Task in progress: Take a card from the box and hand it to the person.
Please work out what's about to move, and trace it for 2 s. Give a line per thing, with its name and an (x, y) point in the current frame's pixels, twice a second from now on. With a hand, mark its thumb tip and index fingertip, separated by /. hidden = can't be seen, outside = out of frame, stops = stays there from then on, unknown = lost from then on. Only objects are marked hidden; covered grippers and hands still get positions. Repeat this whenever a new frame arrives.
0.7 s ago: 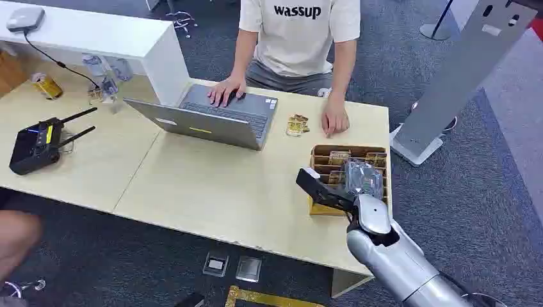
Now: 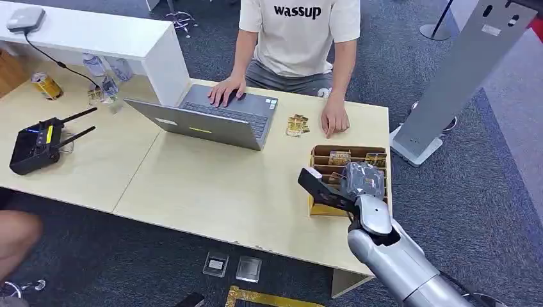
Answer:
small gold printed card: (339, 178) (339, 176) (342, 137) (346, 116) (345, 120)
robot hand: (344, 178)/(345, 174) (343, 178)/(344, 173) (350, 142)/(350, 135) (356, 123)/(357, 115) (355, 128)/(357, 121)
human hand on the right: (325, 131)/(328, 137) (325, 131)/(328, 136) (323, 130)/(328, 134) (321, 131)/(327, 135) (341, 123)/(335, 129)

